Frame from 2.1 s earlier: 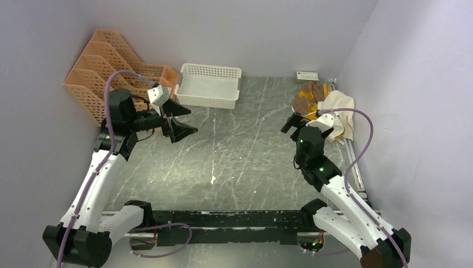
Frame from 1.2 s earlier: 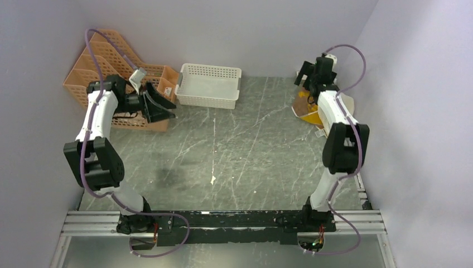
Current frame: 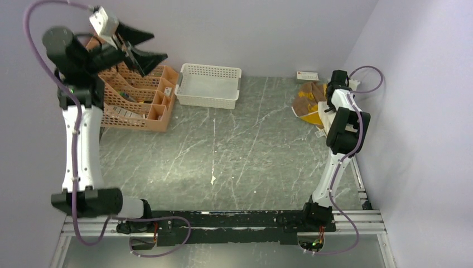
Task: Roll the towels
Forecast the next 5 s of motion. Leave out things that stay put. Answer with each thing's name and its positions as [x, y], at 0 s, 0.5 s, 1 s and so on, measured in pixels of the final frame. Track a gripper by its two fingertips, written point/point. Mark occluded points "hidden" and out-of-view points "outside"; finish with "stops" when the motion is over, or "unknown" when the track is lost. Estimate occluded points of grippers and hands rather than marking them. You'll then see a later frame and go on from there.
cream towel: [336, 115] [314, 117] [249, 125] [231, 127] [231, 127] [228, 125] [222, 123] [226, 118] [220, 147] stops
robot's left gripper: [156, 37]/[168, 55] [167, 51]/[184, 58] [172, 81]/[189, 82] [182, 134]/[198, 131] [186, 153]/[199, 148] [198, 144]/[198, 144] [187, 113]/[187, 113] [146, 106]/[151, 104] [147, 129]/[166, 122] [157, 122]/[175, 119] [156, 123]/[174, 120]
robot's right gripper: [340, 113]/[344, 115] [308, 60]/[310, 61] [301, 54]/[328, 62] [236, 103]/[257, 98] [207, 131]/[222, 124] [217, 131]/[218, 131] [232, 100]/[233, 100] [313, 94]/[321, 98] [296, 108]/[319, 117] [249, 130]/[262, 127] [252, 146]/[262, 143]

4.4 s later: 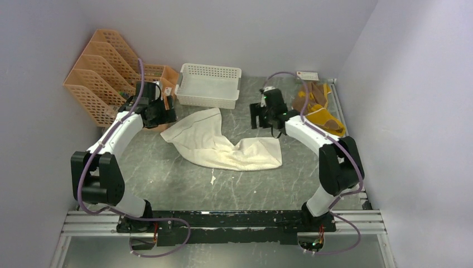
cream towel: [220, 147] [220, 146] [220, 145] [220, 144] [224, 139] stops
robot's left gripper: [158, 123]/[176, 119] [156, 123]/[174, 120] [157, 128]/[175, 126] [157, 135]/[175, 132] [161, 145]/[176, 140] [162, 143]/[170, 140] [166, 136]/[166, 136] [167, 122]/[167, 122] [168, 129]/[168, 129] stops
robot's right gripper: [253, 123]/[269, 121] [252, 143]/[263, 140] [256, 146]/[259, 145] [266, 130]/[267, 130] [276, 123]/[277, 123] [276, 128]/[277, 128] [279, 127]/[281, 127] [285, 125]/[286, 125] [277, 138]/[285, 138] [278, 130]/[287, 130] [279, 127]/[282, 127]

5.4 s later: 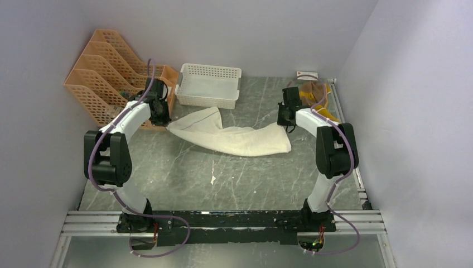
cream towel: [228, 136] [240, 89] [237, 121] [236, 177] [236, 176] [235, 176] [234, 175] [231, 139] [228, 103] [233, 136] [232, 169]
robot's left gripper: [167, 125]/[167, 125] [165, 84]/[165, 84] [144, 96]/[144, 96] [163, 141]/[163, 141] [166, 138]/[166, 138] [167, 132]/[167, 132] [167, 128]/[167, 128] [165, 118]/[165, 118] [157, 70]/[157, 70] [143, 124]/[143, 124] [169, 131]/[169, 131]
robot's right gripper: [281, 123]/[282, 123] [308, 77]/[309, 77] [314, 96]/[315, 96] [284, 123]/[301, 125] [272, 152]/[284, 153] [271, 165]/[280, 166] [273, 164]/[276, 165] [275, 137]/[276, 137] [297, 81]/[299, 81] [310, 111]/[311, 111] [287, 118]/[288, 118]

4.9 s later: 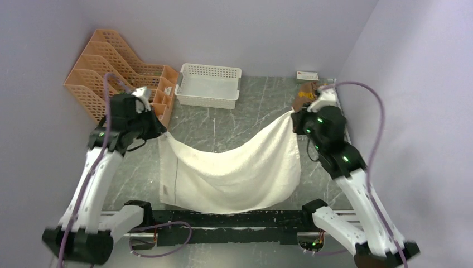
cream towel: [232, 174] [232, 140] [231, 139] [231, 138] [233, 138] [235, 138] [234, 139] [234, 141] stops
robot's left gripper: [165, 128]/[165, 128] [181, 100]/[183, 99] [172, 104]/[189, 102] [178, 144]/[195, 141] [179, 144]/[196, 140] [176, 150]/[193, 144] [176, 152]/[191, 145] [174, 162]/[189, 153] [169, 114]/[187, 108] stops
robot's right gripper: [293, 113]/[294, 114] [292, 107]/[293, 107] [280, 103]/[293, 107] [270, 143]/[282, 147] [285, 144]/[298, 153] [284, 141]/[299, 151] [282, 153]/[296, 164] [290, 167]/[302, 180] [294, 114]/[311, 125] [284, 115]/[297, 121] [287, 112]/[296, 116]

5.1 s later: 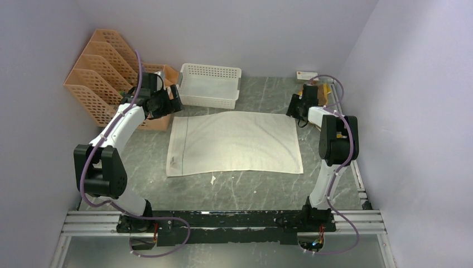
cream towel: [234, 144] [235, 143] [236, 143] [239, 141] [239, 141] [240, 141] [241, 140] [242, 125] [242, 123] [242, 129] [242, 132]
robot's left gripper: [168, 114]/[184, 109] [165, 116]/[182, 111] [167, 118]/[184, 113] [175, 109]/[191, 106] [179, 110]/[190, 109] [181, 114]/[187, 113] [184, 113]/[184, 113] [182, 89]/[182, 89] [179, 98]/[179, 98] [182, 130]/[182, 130] [181, 134]/[181, 134]
robot's right gripper: [288, 113]/[297, 116] [293, 116]/[295, 117] [300, 112]/[301, 113] [306, 110]/[307, 110] [306, 110]/[307, 111] [306, 110]/[306, 110] [306, 109]/[307, 109] [311, 86]/[312, 87] [309, 105]/[309, 105] [305, 128]/[305, 128] [313, 137]/[314, 138]

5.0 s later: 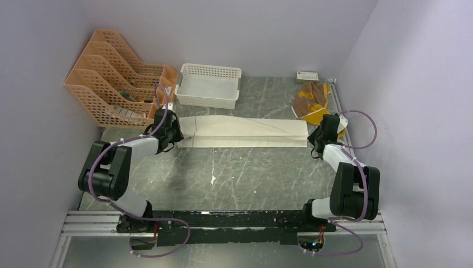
cream towel: [242, 132] [242, 132] [242, 133] [242, 133] [242, 133] [242, 133] [242, 133] [242, 133] [243, 135] [222, 136] [203, 136]
robot's left gripper: [181, 134]/[181, 134] [180, 133]/[180, 133] [177, 131]/[177, 131] [173, 136]/[179, 135] [167, 127]/[185, 124] [171, 133]/[187, 131] [173, 138]/[187, 135] [178, 134]/[185, 132] [183, 136]/[183, 136] [160, 136]/[160, 136] [140, 128]/[140, 128]
robot's right gripper: [313, 137]/[314, 138] [314, 138]/[315, 138] [312, 138]/[313, 138] [311, 137]/[319, 144] [301, 124]/[311, 132] [299, 126]/[307, 133] [303, 131]/[304, 132] [301, 131]/[302, 132] [299, 130]/[302, 133] [290, 111]/[306, 121] [287, 106]/[303, 117]

